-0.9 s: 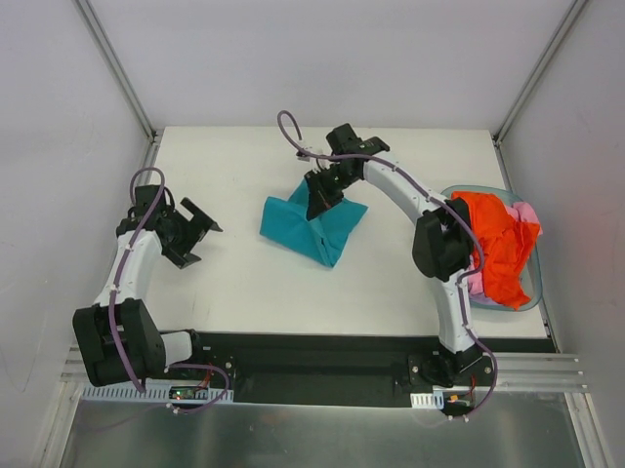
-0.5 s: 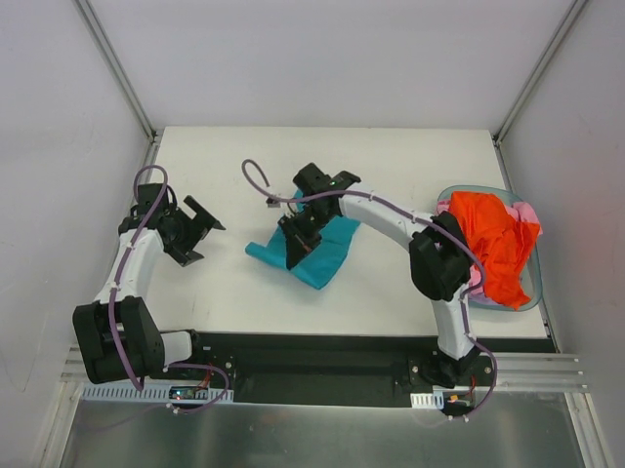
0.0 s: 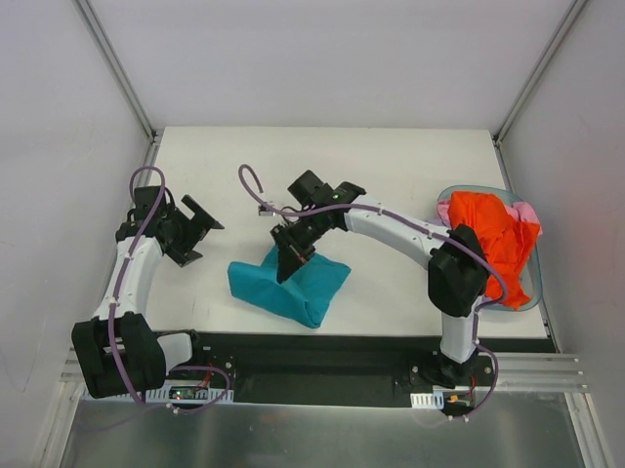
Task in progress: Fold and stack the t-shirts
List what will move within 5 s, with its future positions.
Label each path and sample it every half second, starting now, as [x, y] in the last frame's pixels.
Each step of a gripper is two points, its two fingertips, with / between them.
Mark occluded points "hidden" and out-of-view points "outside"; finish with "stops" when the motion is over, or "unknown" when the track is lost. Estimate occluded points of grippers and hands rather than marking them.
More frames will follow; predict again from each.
teal t-shirt: [290, 285] [298, 270] [301, 265] [302, 265] [314, 265] [317, 259] [318, 252] [320, 244] [375, 190] [427, 169] [439, 166]
robot's left gripper: [200, 253]/[221, 226] [202, 254]/[222, 227] [226, 243]/[250, 221] [265, 251]/[290, 232] [277, 277]/[301, 258] [269, 268]/[297, 252] [242, 264]/[270, 246] [239, 261]/[266, 242] [236, 253]/[263, 234] [228, 242]/[255, 223] [221, 233]/[250, 214]
robot's right gripper: [280, 280]/[280, 280] [306, 241]/[307, 241] [320, 228]/[338, 228] [309, 249]/[328, 249] [318, 253]/[340, 253] [340, 233]/[367, 227] [340, 262]/[361, 262] [346, 235]/[346, 235] [400, 179]/[400, 179] [463, 165]/[464, 165] [462, 159]/[479, 160]

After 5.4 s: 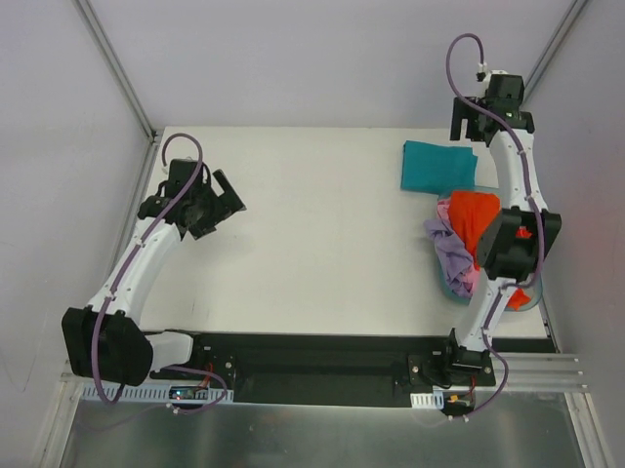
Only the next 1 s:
robot's left gripper: [215, 226]/[243, 206] [215, 229]/[244, 210] [210, 245]/[241, 228]
robot's right gripper: [456, 134]/[490, 134] [394, 204]/[427, 202] [374, 237]/[402, 233]

